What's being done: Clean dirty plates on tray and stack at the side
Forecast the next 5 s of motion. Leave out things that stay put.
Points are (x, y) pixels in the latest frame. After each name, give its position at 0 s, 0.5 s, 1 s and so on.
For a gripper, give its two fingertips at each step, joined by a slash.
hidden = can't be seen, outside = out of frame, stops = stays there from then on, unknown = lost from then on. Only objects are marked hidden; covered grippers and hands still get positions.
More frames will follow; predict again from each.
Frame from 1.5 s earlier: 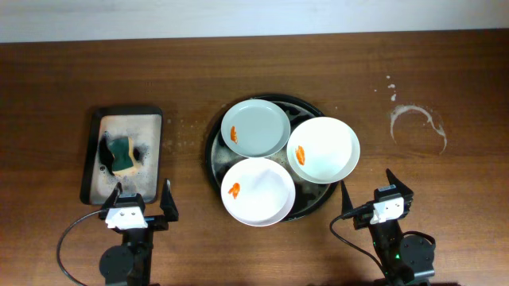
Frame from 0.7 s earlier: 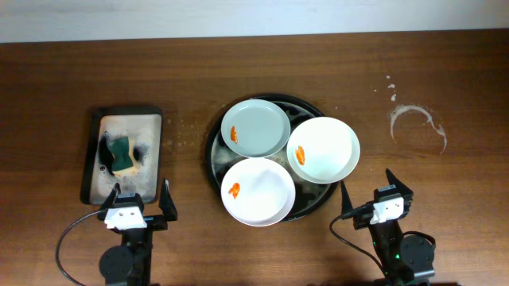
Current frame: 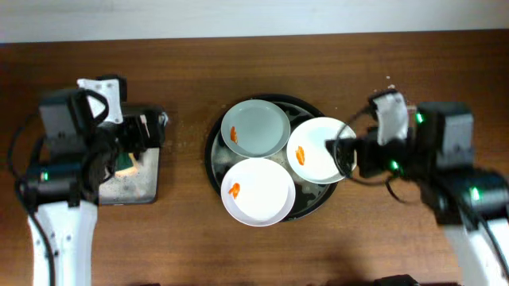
green and yellow sponge: (122, 156) (123, 158) (123, 161) (125, 164) (127, 158) (118, 141) (217, 110) (240, 127) (243, 139) (232, 139) (237, 129)
pale grey plate: (255, 128) (255, 128) (255, 128) (255, 128) (255, 128) (255, 128) (255, 128) (252, 132) (253, 136) (255, 135) (271, 130)
robot's left gripper: (122, 120)/(164, 116) (103, 146)/(141, 132) (110, 155)/(124, 150) (125, 155)/(125, 155) (130, 147)/(130, 147) (120, 129)/(120, 129) (228, 95)/(228, 95) (244, 120)/(244, 120) (246, 132)/(246, 132) (228, 126)/(228, 126) (235, 122)/(235, 122)
robot's right gripper: (326, 142)/(363, 129) (287, 139)/(309, 138) (288, 156)/(308, 156) (288, 157)/(306, 157) (288, 157)/(306, 157) (286, 149)/(304, 149) (287, 131)/(296, 133) (284, 134)/(284, 134) (286, 133)/(286, 133) (290, 135)/(290, 135) (303, 125)/(303, 125)

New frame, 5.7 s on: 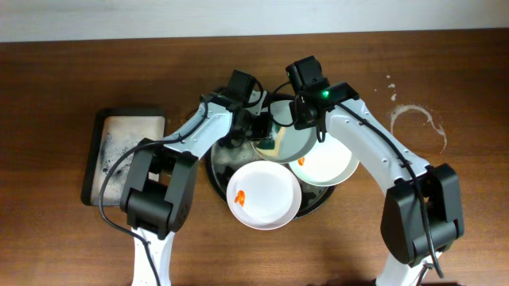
green and yellow sponge: (270, 141) (264, 140) (255, 140) (244, 140) (234, 140) (257, 132) (259, 133) (249, 137) (234, 139) (228, 140) (229, 140)
pale grey plate: (283, 132) (283, 134) (283, 130) (283, 122) (284, 115) (285, 121) (285, 122) (287, 122) (293, 117) (288, 111) (288, 112)
robot's left gripper: (273, 136)/(273, 136) (258, 136)/(258, 136) (257, 136)/(257, 136) (245, 132)/(245, 132) (230, 132)/(230, 132) (252, 123)/(252, 123) (272, 136)/(272, 136) (240, 124)/(240, 124) (234, 131)/(234, 131) (226, 128)/(226, 128) (228, 129)/(228, 129)
robot's right gripper: (311, 112)/(311, 112) (313, 125)/(329, 125) (312, 133)/(312, 133) (310, 125)/(310, 125) (317, 109)/(317, 109) (316, 123)/(317, 123) (317, 123)/(317, 123) (318, 123)/(318, 123) (325, 104)/(325, 104) (315, 99)/(315, 99) (319, 97)/(319, 97)

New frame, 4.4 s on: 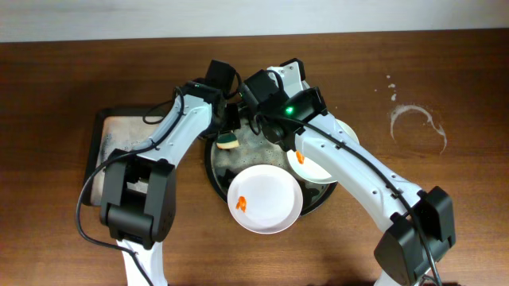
green and yellow sponge: (227, 140) (228, 140) (229, 140) (230, 140) (231, 141) (232, 142) (235, 145) (158, 141) (128, 154) (130, 153) (123, 157)
pale grey plate: (288, 111) (288, 112) (288, 112) (289, 115) (353, 115) (444, 118) (438, 136) stops
rectangular soapy tray: (124, 156) (124, 156) (124, 156) (124, 156) (124, 156) (124, 156) (124, 156) (125, 157) (127, 159) (134, 162) (126, 164)
robot's left gripper: (226, 128)/(226, 128) (227, 129)/(227, 129) (229, 129)/(229, 129) (230, 129)/(230, 129) (231, 129)/(231, 129) (232, 130)/(232, 130) (237, 135)/(237, 135) (115, 126)/(115, 126) (121, 144)/(121, 144) (132, 141)/(132, 141) (122, 148)/(122, 148)
robot's right gripper: (315, 99)/(315, 99) (318, 97)/(318, 97) (319, 97)/(319, 97) (315, 105)/(315, 105) (395, 110)/(395, 110) (462, 145)/(470, 156) (371, 113)/(388, 120) (330, 125)/(348, 125) stops

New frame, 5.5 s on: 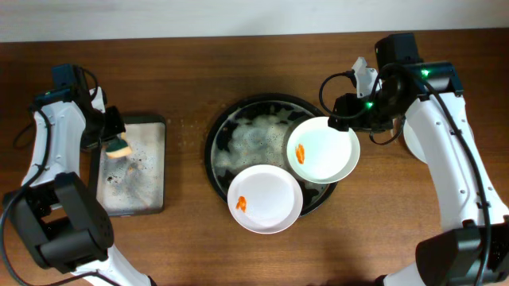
green and yellow sponge: (118, 147) (199, 133) (280, 119) (288, 126) (296, 133) (308, 144) (308, 150) (297, 145) (276, 138) (249, 132) (243, 131)
cream white plate: (323, 150) (323, 150) (323, 150) (323, 148) (323, 145) (323, 145) (323, 145) (320, 144) (318, 140) (317, 136) (319, 129)
robot's left gripper: (117, 136)/(117, 136) (149, 129)/(149, 129) (280, 116)/(280, 116) (301, 134)/(301, 134) (302, 130)/(302, 130) (311, 134)/(311, 134) (311, 147)/(311, 147) (291, 138)/(291, 138) (258, 124)/(258, 124) (248, 119)/(248, 119) (248, 120)/(248, 120)
robot's right gripper: (329, 123)/(348, 124) (335, 121)/(355, 124) (361, 139)/(373, 143) (348, 147)/(352, 148) (355, 157)/(355, 157) (356, 150)/(356, 150) (357, 150)/(357, 150) (355, 150)/(355, 150) (360, 151)/(360, 151) (350, 121)/(350, 121) (345, 114)/(345, 114)

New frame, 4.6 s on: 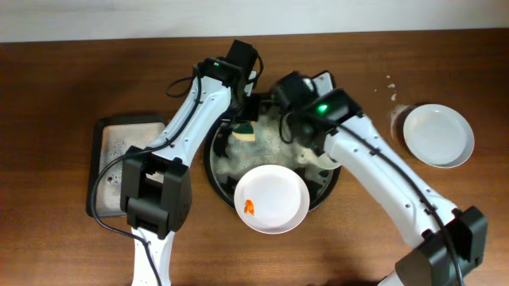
green and yellow sponge: (243, 131) (243, 131) (243, 131) (243, 132) (240, 132) (231, 134) (125, 147) (143, 167) (143, 170) (137, 165) (135, 176)
cream white plate: (317, 135) (320, 128) (317, 131) (385, 122) (443, 118) (439, 134) stops
rectangular soapy tray: (127, 165) (127, 165) (127, 165) (127, 165) (127, 165) (127, 165) (131, 166) (143, 169) (141, 168) (133, 165) (134, 174)
robot's left gripper: (247, 120)/(247, 120) (248, 120)/(248, 120) (248, 120)/(248, 120) (247, 120)/(248, 120) (247, 120)/(248, 120) (234, 123)/(236, 123) (118, 155)/(119, 154) (137, 170)/(143, 167) (141, 165)/(149, 162) (132, 160)/(133, 159) (121, 168)/(132, 163)
robot's right gripper: (346, 118)/(346, 118) (346, 114)/(346, 113) (352, 118)/(352, 118) (413, 122)/(414, 122) (465, 142)/(469, 147) (388, 118)/(410, 128) (316, 182)/(331, 182) (315, 180)/(330, 180) stops

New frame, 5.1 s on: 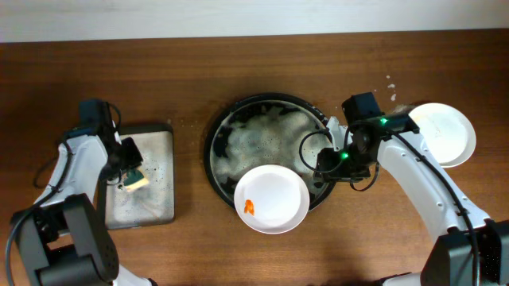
green and yellow sponge: (134, 179) (135, 170) (137, 173) (140, 178) (140, 182) (144, 186) (142, 188) (144, 187) (142, 152) (141, 138) (156, 135)
pinkish white plate: (271, 199) (271, 199) (271, 199) (271, 199) (271, 199) (271, 199) (271, 199) (271, 199) (271, 199) (277, 183) (284, 177)
robot's left gripper: (123, 172)/(136, 165) (135, 171)/(135, 171) (128, 167)/(143, 159) (136, 164)/(136, 164) (130, 175)/(146, 166) (140, 177)/(142, 176) (134, 180)/(145, 174) (140, 177)/(140, 177) (137, 140)/(137, 140) (138, 140)/(138, 140) (164, 134)/(164, 134)
robot's right gripper: (315, 178)/(329, 178) (315, 177)/(329, 177) (314, 177)/(329, 177) (314, 177)/(329, 177) (314, 177)/(329, 177) (314, 177)/(329, 177) (314, 177)/(329, 177) (314, 177)/(329, 177) (300, 202)/(317, 202) (306, 201)/(306, 201) (319, 176)/(326, 178)

